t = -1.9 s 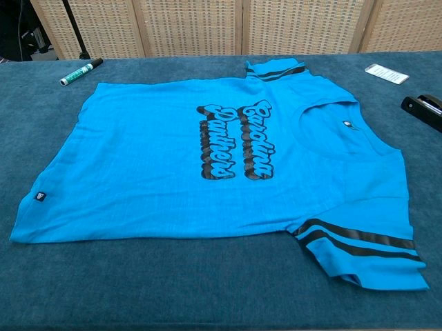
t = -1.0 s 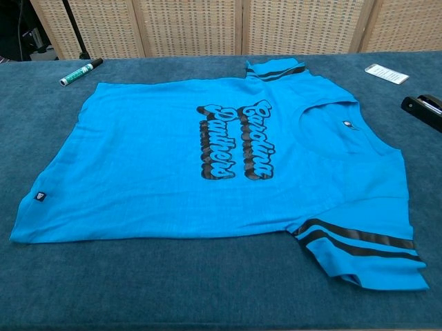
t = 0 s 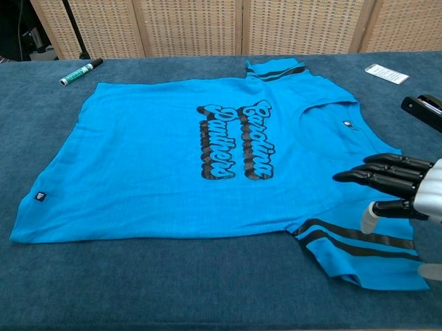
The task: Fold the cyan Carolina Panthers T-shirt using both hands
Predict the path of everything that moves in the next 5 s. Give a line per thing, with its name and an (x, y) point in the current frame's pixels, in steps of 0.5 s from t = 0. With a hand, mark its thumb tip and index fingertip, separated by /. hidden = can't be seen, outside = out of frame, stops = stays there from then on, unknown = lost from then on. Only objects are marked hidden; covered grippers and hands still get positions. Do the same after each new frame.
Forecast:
left robot hand: outside outside outside outside outside outside (0, 226)/(19, 177) (8, 247)/(36, 200) (16, 247)/(38, 203) (23, 245)/(37, 209) (25, 235)/(34, 214)
right robot hand: (420, 270)/(366, 232) (403, 268)/(352, 231) (382, 246)/(351, 231) (366, 223)/(357, 232) (370, 218)/(361, 229) (382, 221)/(371, 230) (389, 216)/(377, 226) (391, 210)/(379, 222) (392, 208)/(380, 221) (393, 205)/(381, 219) (393, 203)/(381, 217)

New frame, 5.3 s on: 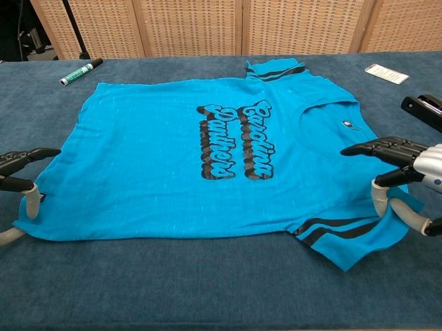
cyan Carolina Panthers T-shirt: (226, 165) (226, 165) (228, 170) (230, 199) (223, 223) (221, 230) (221, 232) (221, 234) (230, 194) (236, 157) (239, 142)
left robot hand: (26, 230)/(32, 217) (23, 229)/(22, 221) (4, 232)/(4, 223) (0, 268)/(0, 259) (0, 312)/(0, 302) (0, 329)/(0, 327) (0, 318)/(0, 313) (0, 302)/(0, 290) (11, 174)/(11, 164) (62, 110)/(60, 103) (86, 107)/(89, 92)
right robot hand: (393, 202)/(382, 216) (393, 202)/(382, 216) (406, 224)/(392, 240) (435, 286)/(426, 305) (441, 325)/(440, 329) (441, 330)/(441, 330) (441, 330)/(441, 330) (441, 330)/(441, 330) (432, 138)/(421, 150) (391, 63)/(379, 71) (376, 60)/(366, 66)

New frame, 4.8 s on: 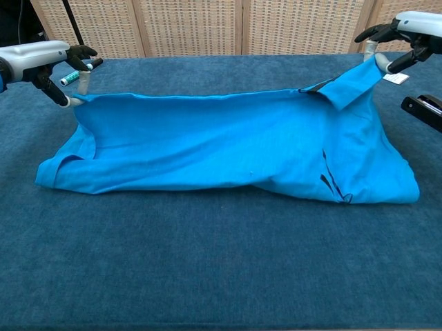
left robot hand: (84, 101)/(82, 95) (90, 118)/(103, 86) (82, 107)/(96, 56) (61, 100)/(79, 45) (47, 105)/(68, 49) (44, 112)/(69, 55) (23, 138)/(59, 80) (31, 151)/(70, 101) (35, 153)/(75, 109) (42, 166)/(84, 121) (54, 178)/(92, 144)
right robot hand: (378, 57)/(367, 63) (371, 65)/(363, 70) (364, 68)/(356, 72) (355, 71)/(348, 71) (344, 87)/(343, 42) (348, 64)/(355, 15) (360, 79)/(356, 23) outside outside outside outside

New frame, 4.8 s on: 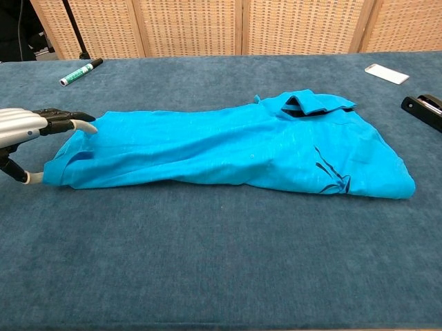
cyan Carolina Panthers T-shirt: (239, 148) (239, 148) (239, 148) (238, 148) (231, 150) (191, 151) (148, 153) (105, 156) (101, 158) (113, 154) (134, 159)
left robot hand: (52, 177)/(96, 132) (56, 179)/(85, 161) (56, 177)/(68, 167) (46, 171)/(56, 164) (24, 161)/(30, 156) outside outside outside outside (0, 71)/(1, 65) (87, 95)/(94, 87)

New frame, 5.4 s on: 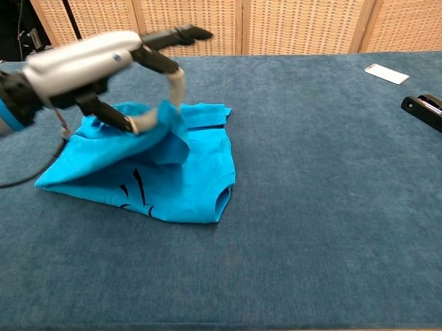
left robot hand: (162, 116)/(173, 106) (203, 172)/(213, 168) (201, 200)/(220, 178) (178, 174)/(227, 89) (165, 122)/(198, 60) (175, 130)/(205, 77) (180, 128)/(205, 86) (180, 115)/(199, 85) (182, 91)/(194, 56) (182, 76)/(196, 26) (151, 111)/(185, 56)

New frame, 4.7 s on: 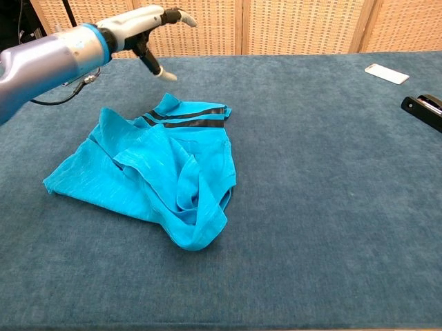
left robot hand: (175, 79)/(195, 26) (134, 132)/(178, 76) (100, 177)/(151, 130) (115, 173)/(155, 138) (132, 170)/(162, 145) (137, 163)/(158, 148) (145, 145)/(155, 143) (179, 120)/(186, 118) (212, 115)/(220, 113) (224, 128)/(239, 116) (226, 146)/(267, 101)

